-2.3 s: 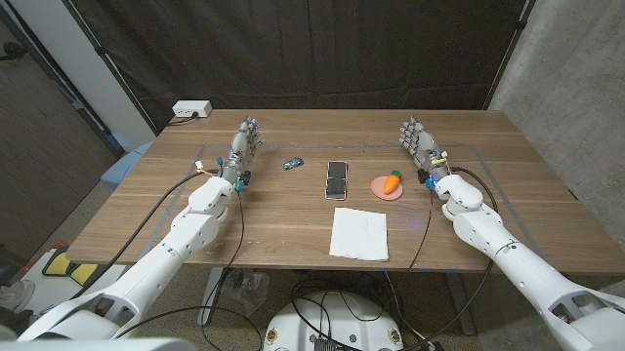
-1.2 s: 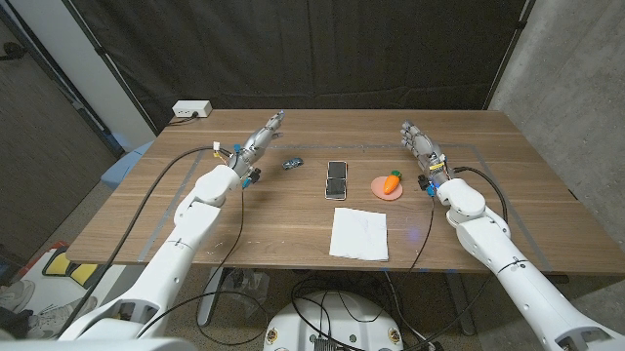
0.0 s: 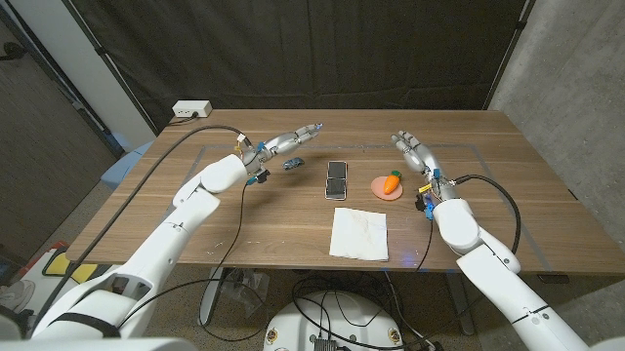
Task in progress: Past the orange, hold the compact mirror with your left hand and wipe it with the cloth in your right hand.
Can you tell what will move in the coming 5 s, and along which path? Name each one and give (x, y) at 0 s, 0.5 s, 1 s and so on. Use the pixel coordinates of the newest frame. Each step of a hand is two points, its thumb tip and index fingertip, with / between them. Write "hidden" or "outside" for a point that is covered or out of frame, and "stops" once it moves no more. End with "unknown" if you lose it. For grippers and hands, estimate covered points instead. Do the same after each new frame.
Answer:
left hand: (316, 134)/(322, 125) (325, 145)/(330, 137) (326, 157)/(333, 150) (327, 168)/(335, 161) (329, 179)/(336, 172) (333, 186)/(340, 177) (335, 190)/(340, 181) (335, 194)/(340, 185) stops
right hand: (393, 137)/(399, 132) (386, 150)/(397, 143) (380, 161)/(396, 151) (373, 173)/(391, 161) (365, 186)/(386, 171) (356, 198)/(378, 181) (350, 210)/(373, 191) (345, 221)/(368, 201) (346, 230)/(368, 210) (351, 237)/(369, 216) (361, 230)/(372, 218)

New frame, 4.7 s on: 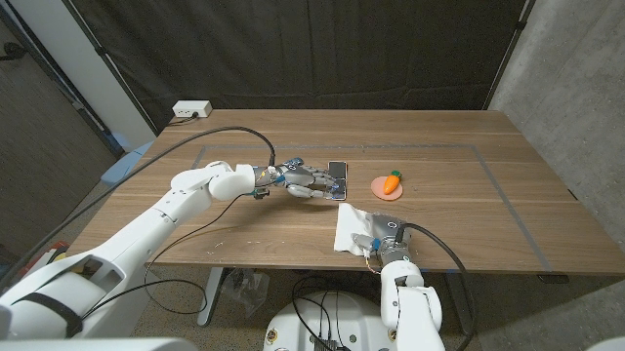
white cloth: (359, 231) (365, 230) (365, 221) (365, 189) (358, 171) (349, 155) (341, 149) (334, 149) (332, 153) (334, 159) (336, 165)
right hand: (353, 236)/(370, 218) (364, 227)/(372, 218) (363, 218)/(371, 209) (364, 190)/(372, 181) (357, 171)/(365, 162) (348, 155)/(356, 146) (339, 149)/(347, 139) (332, 146)/(340, 137) (330, 150)/(337, 140) (332, 156)/(338, 146) (335, 163)/(341, 152)

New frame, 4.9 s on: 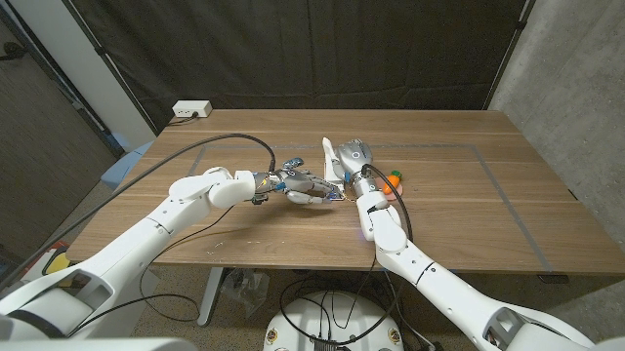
robot's right hand: (335, 159) (339, 169) (336, 176) (331, 178) (330, 174) (337, 168) (344, 169) (337, 175) (335, 175) (340, 171) (347, 162)

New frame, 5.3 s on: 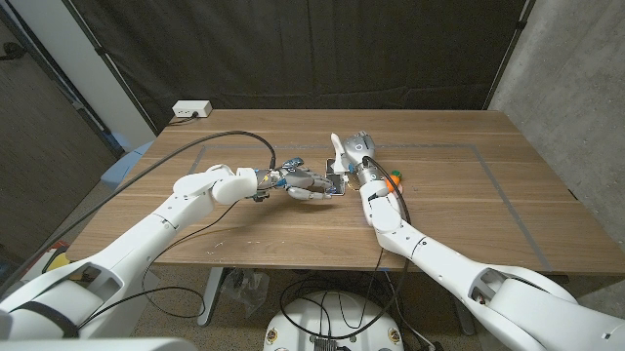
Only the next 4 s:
white cloth: (344, 156) (353, 141) (366, 137) (379, 137) (391, 142) (404, 150) (415, 156) (419, 161) (422, 167)
left hand: (331, 197)/(336, 188) (333, 191)/(338, 180) (330, 172)/(335, 156) (324, 151)/(328, 131) (306, 134)/(310, 117) (288, 124)/(291, 109) (275, 127)/(276, 107) (266, 129)/(265, 107) (258, 131)/(255, 109)
right hand: (343, 154)/(348, 142) (352, 138)/(359, 127) (364, 135)/(373, 125) (378, 136)/(386, 127) (391, 140)/(400, 134) (405, 149)/(415, 143) (416, 154)/(427, 149) (418, 157)/(439, 152) (419, 159)/(450, 153)

